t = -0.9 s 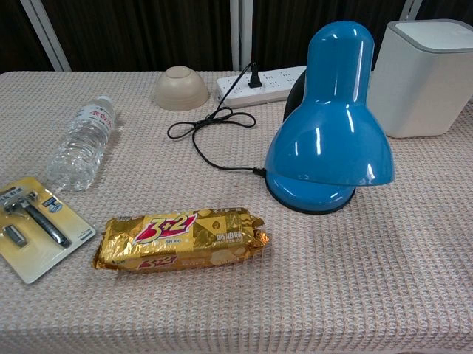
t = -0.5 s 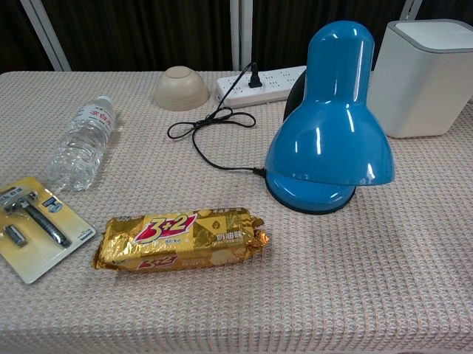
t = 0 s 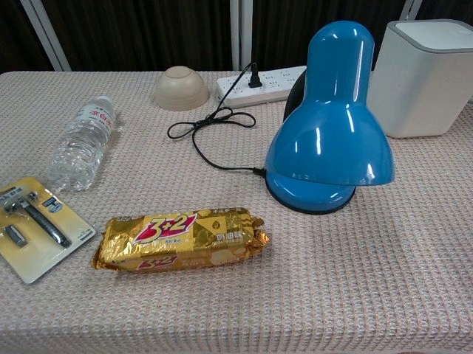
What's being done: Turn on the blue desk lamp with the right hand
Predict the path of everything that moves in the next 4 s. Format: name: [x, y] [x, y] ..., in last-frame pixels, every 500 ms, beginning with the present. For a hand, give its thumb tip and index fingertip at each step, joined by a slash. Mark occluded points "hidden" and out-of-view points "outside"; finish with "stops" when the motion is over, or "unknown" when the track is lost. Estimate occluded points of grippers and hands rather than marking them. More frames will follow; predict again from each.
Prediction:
blue desk lamp: [330, 127] [330, 127] [330, 127] [330, 127] [330, 127] [331, 126] [340, 124] [347, 123] [347, 124]
right robot hand: outside outside [455, 145]/[397, 112] [398, 184]/[353, 156] [387, 190]/[342, 162] [382, 195]/[338, 166] [390, 198]/[346, 168] [397, 200]/[354, 170] [404, 199]/[362, 168]

